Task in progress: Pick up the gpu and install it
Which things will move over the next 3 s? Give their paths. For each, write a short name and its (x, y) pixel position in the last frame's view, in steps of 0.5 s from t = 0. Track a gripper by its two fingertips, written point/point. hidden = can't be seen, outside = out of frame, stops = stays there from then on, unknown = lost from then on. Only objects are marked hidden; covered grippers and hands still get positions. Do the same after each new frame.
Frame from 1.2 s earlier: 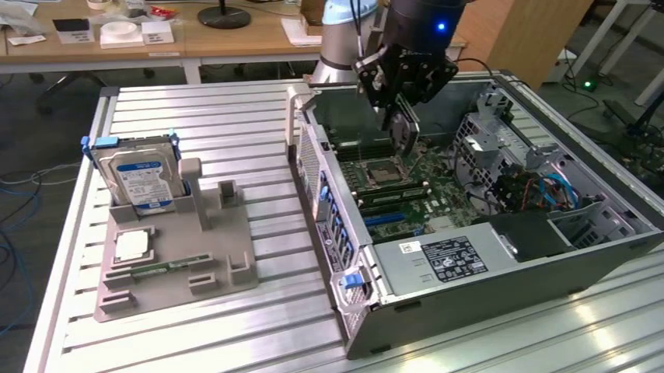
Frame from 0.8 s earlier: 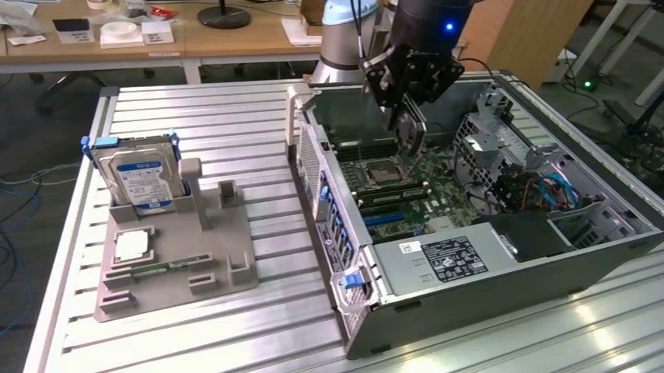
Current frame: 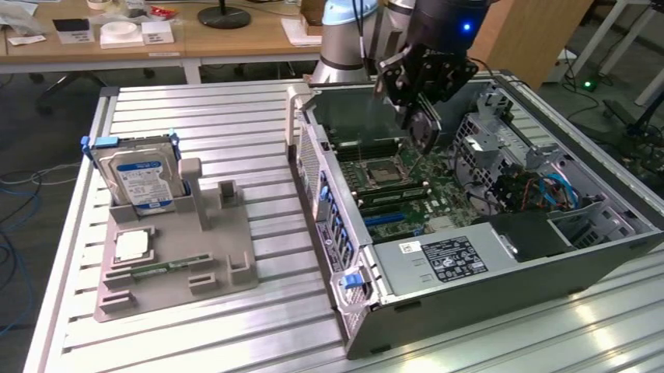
graphics card: (417, 115) (425, 114) (434, 114) (442, 113) (447, 112) (452, 111) (458, 110)
gripper: (414, 123)/(402, 124) (421, 123)/(410, 124) (430, 122)/(418, 123) (439, 121)/(427, 122) (446, 120)/(435, 121) (452, 119)/(442, 120) (453, 119)/(442, 120)

